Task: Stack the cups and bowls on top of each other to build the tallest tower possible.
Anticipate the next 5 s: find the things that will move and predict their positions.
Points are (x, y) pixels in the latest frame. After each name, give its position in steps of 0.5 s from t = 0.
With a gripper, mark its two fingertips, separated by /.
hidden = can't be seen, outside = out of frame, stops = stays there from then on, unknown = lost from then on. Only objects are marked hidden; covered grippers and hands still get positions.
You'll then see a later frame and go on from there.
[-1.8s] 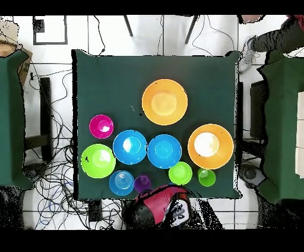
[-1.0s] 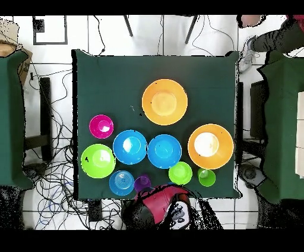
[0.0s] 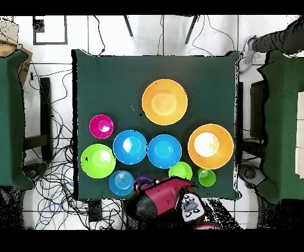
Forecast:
purple cup: (143, 184) (143, 184) (143, 184) (142, 184) (142, 184) (142, 184) (140, 184) (139, 184) (139, 178) (139, 174) (136, 173)
robot gripper: (141, 185)/(148, 192) (141, 184)/(147, 191) (139, 184)/(146, 190) (139, 183)/(146, 190) (140, 183)/(146, 190) (140, 184)/(146, 190) (139, 185)/(144, 190) (138, 185)/(142, 190) (138, 180)/(142, 185) (138, 176)/(143, 181) (135, 175)/(140, 180)

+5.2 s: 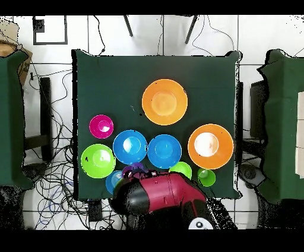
purple cup: (134, 174) (136, 167) (146, 160) (153, 149) (156, 141) (157, 135) (159, 133) (161, 131) (163, 127) (160, 119) (152, 111)
robot gripper: (133, 175)/(138, 180) (136, 170)/(140, 175) (145, 162)/(150, 167) (152, 151)/(156, 156) (156, 142)/(160, 147) (159, 135)/(161, 140) (161, 132)/(162, 138) (163, 130)/(165, 136) (165, 126)/(167, 132) (162, 119)/(163, 124) (154, 110)/(155, 115)

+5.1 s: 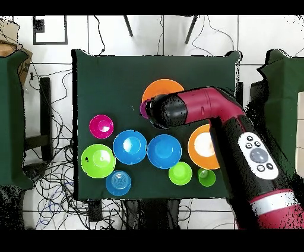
purple cup: (150, 109) (147, 106) (153, 105) (159, 103) (161, 100) (161, 101) (161, 102) (161, 103) (162, 103) (163, 104) (167, 105)
robot gripper: (152, 108)/(153, 114) (149, 105)/(150, 110) (155, 104)/(156, 109) (160, 101)/(161, 107) (162, 98)/(163, 103) (162, 99)/(163, 105) (162, 100)/(163, 106) (162, 101)/(163, 106) (163, 102)/(164, 107) (165, 102)/(166, 107) (168, 103)/(169, 109)

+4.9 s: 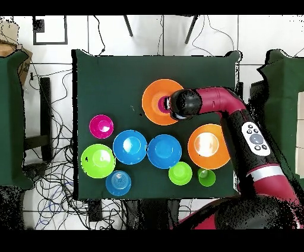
robot gripper: (168, 103)/(169, 108) (167, 104)/(168, 110) (166, 104)/(167, 110) (165, 104)/(166, 109) (165, 104)/(166, 109) (165, 103)/(166, 110) (165, 102)/(166, 110) (166, 100)/(167, 110) (165, 99)/(166, 109) (167, 96)/(168, 106) (171, 92)/(172, 102)

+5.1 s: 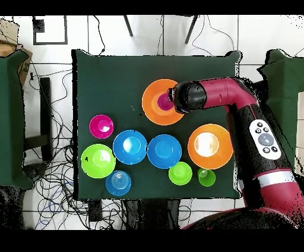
robot gripper: (171, 91)/(172, 101) (173, 89)/(174, 100) (174, 92)/(176, 102) (158, 95)/(162, 105) (153, 100)/(159, 109) (155, 104)/(162, 112) (157, 108)/(165, 115) (159, 113)/(167, 119) (161, 118)/(169, 124) (162, 119)/(171, 125) (165, 121)/(174, 127)

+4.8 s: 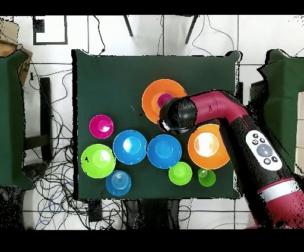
robot gripper: (163, 120)/(171, 126) (169, 123)/(177, 129) (174, 128)/(182, 135) (172, 134)/(179, 141) (172, 137)/(179, 144) (174, 137)/(181, 145) (174, 138)/(181, 146) (175, 141)/(182, 148) (174, 144)/(181, 150) (174, 146)/(181, 152) (175, 147)/(180, 151)

